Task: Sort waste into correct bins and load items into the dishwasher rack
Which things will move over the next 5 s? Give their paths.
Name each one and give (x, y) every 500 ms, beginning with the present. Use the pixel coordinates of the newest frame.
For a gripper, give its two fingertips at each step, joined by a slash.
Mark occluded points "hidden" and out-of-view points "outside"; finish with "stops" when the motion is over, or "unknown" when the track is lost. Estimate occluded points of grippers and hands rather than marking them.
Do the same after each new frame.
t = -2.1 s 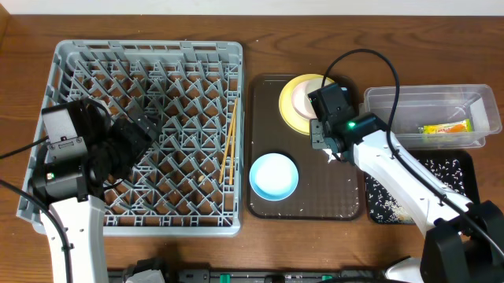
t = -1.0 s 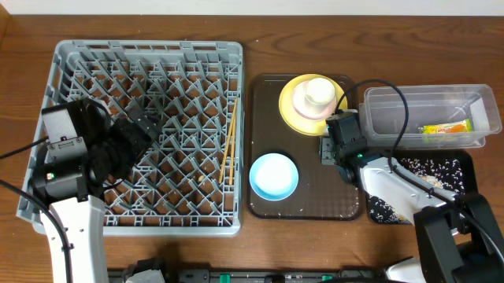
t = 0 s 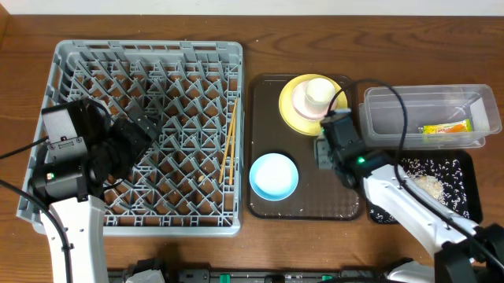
crumpled white napkin: (326, 145) (322, 147) (313, 130) (347, 120) (409, 114) (446, 112) (446, 116) (446, 116) hidden (446, 116) (446, 116)
robot's right gripper: (320, 143)/(346, 142) (327, 136)/(351, 135) (317, 140)/(317, 140) (412, 71)/(412, 71) (461, 101)/(461, 101) (451, 99)/(458, 108) (448, 85)/(470, 112) (380, 49)/(422, 53) (318, 89)/(363, 79) outside outside

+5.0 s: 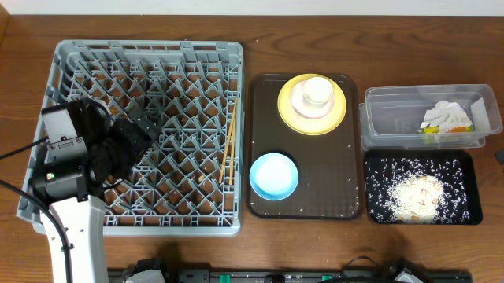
light blue bowl: (273, 177) (273, 177) (273, 177) (273, 177) (273, 177) (273, 177) (273, 177) (273, 177) (275, 177) (243, 76) (233, 55)
robot's left gripper: (138, 149)/(159, 121) (137, 147)/(158, 119) (211, 147)/(218, 144) (284, 177)/(292, 179) (287, 186)/(297, 189) (288, 190)/(297, 193) (289, 188)/(296, 191) (287, 190)/(294, 193) (292, 188)/(292, 188) (272, 72)/(273, 72) (205, 32)/(205, 32)

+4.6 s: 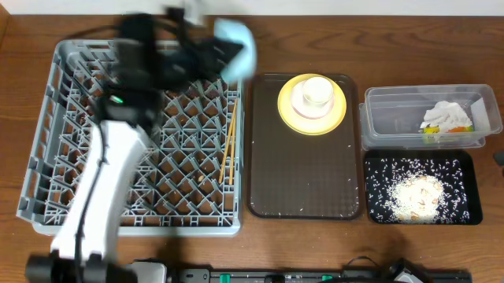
light blue bowl: (235, 51) (233, 55) (231, 60) (228, 63) (223, 65) (218, 68) (216, 73) (216, 78) stops
robot's left gripper: (240, 43)/(241, 43) (208, 38)/(208, 37) (229, 46)/(229, 46) (221, 46)/(221, 45) (213, 58)/(210, 41) (189, 53)/(183, 37) (201, 53)/(197, 42) (219, 34)/(213, 24) (292, 34)/(290, 18) (258, 72)/(287, 61) (277, 103)/(313, 109)

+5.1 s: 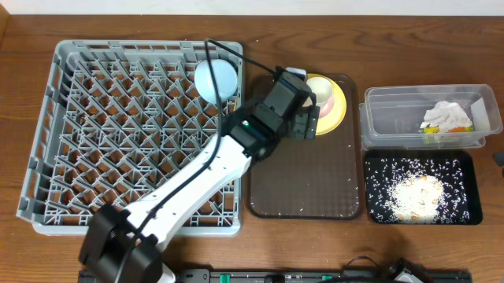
white cup: (317, 92) (317, 92) (317, 92) (316, 93) (311, 102) (308, 110) hidden hidden hidden hidden hidden
pale pink bowl: (313, 98) (313, 98) (313, 98) (312, 100) (306, 108) (303, 117) stops
yellow plate: (312, 105) (312, 105) (312, 105) (311, 106) (306, 116) (302, 124) stops
robot's left gripper: (277, 106)/(313, 113) (285, 129)/(290, 131) (293, 126)/(294, 126) (296, 123)/(298, 124) (292, 134)/(293, 134) (284, 144)/(289, 146) (303, 112)/(321, 118) (319, 106)/(335, 112) (316, 108)/(327, 112) (318, 116)/(323, 118) (320, 109)/(321, 109)

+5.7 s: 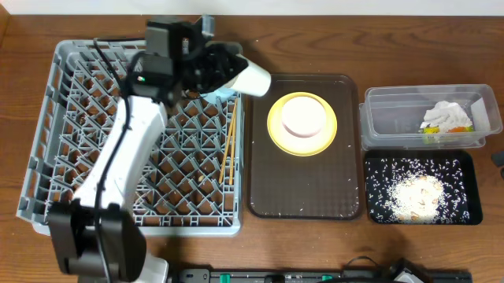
white cup: (250, 77) (251, 102) (240, 114) (221, 123) (218, 119) hidden (217, 120) (217, 120) hidden hidden hidden
pale pink bowl: (303, 117) (303, 117) (303, 117) (303, 117) (303, 117) (303, 117) (303, 117) (303, 117) (281, 121) (253, 126) (225, 130)
robot's left gripper: (247, 63)/(247, 63) (244, 83)/(244, 82) (234, 96)/(234, 95) (212, 106)/(218, 98) (190, 102)/(204, 85) (215, 95)/(240, 88) (298, 116)/(327, 123) (307, 116)/(331, 125) (309, 125)/(319, 129) (312, 121)/(313, 121) (243, 122)/(244, 121)

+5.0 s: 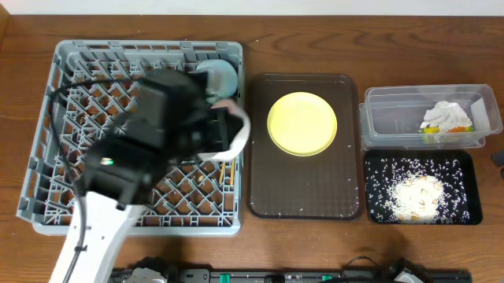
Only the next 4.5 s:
pale pink bowl: (225, 130) (228, 144) (219, 146) (213, 143) (214, 147) (216, 152) (217, 154) (217, 154) (217, 154) (205, 156)
robot's left gripper: (243, 122)/(244, 121) (231, 129)/(232, 129) (217, 131)/(217, 130) (205, 117)/(205, 117) (217, 128)/(216, 127) (202, 137)/(198, 122) (183, 130)/(176, 110) (196, 121)/(195, 120) (232, 146)/(232, 145) (225, 148)/(225, 148)

